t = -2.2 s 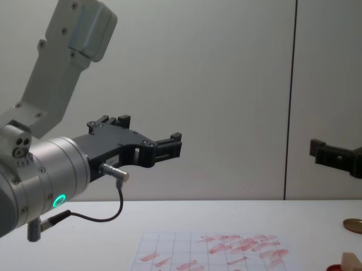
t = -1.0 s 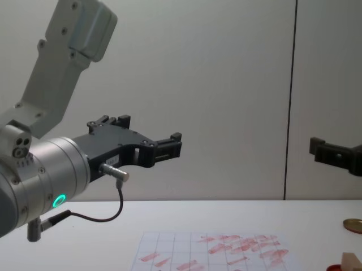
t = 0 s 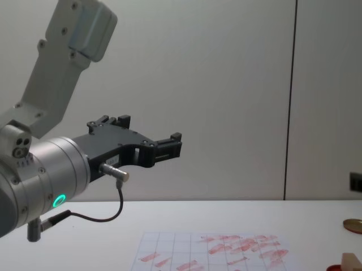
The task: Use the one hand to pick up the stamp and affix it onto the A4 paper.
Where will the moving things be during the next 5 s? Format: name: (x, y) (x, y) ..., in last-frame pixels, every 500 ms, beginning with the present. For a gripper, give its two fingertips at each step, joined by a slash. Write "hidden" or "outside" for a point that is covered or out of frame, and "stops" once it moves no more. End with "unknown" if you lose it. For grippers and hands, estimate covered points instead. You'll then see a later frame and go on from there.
wooden stamp: (351, 266) (351, 266) (351, 266) (351, 266) (351, 267) (350, 267) (350, 267) (352, 268) (348, 238) (324, 217) (301, 210)
right gripper: (352, 181)/(361, 182) (354, 208)/(361, 209) (349, 230)/(361, 231) (342, 248)/(361, 249) (336, 260)/(361, 260) (339, 265)/(359, 264) (342, 269)/(356, 268) (345, 270)/(359, 269) (341, 239)/(355, 236) (317, 217)/(331, 215) (295, 210)/(308, 208)

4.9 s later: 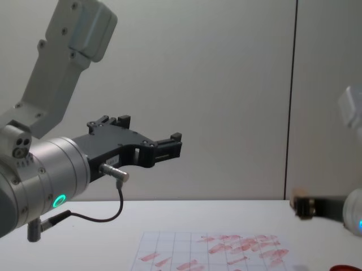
wooden stamp: (301, 204) (299, 235) (294, 258) (292, 264) (291, 269) (290, 266) (289, 232) (302, 194) (334, 202) (360, 215) (361, 244)
right gripper: (295, 204)/(309, 202) (293, 237)/(307, 234) (288, 260)/(301, 257) (287, 265)/(300, 263) (286, 270)/(299, 269) (285, 267)/(298, 266) (283, 234)/(297, 231) (297, 194)/(309, 192) (330, 202)/(338, 200) (357, 214)/(361, 213) (360, 245)/(361, 244)

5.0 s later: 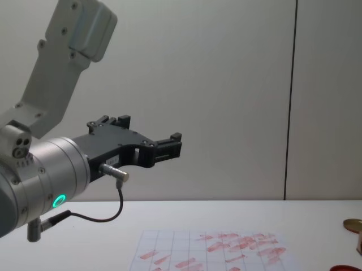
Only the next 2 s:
wooden stamp: (361, 244) (360, 260) (360, 268) stops
right gripper: (360, 245)/(361, 244) (354, 258)/(361, 257) (342, 250)/(361, 251) (335, 217)/(361, 218) (337, 172)/(361, 173)

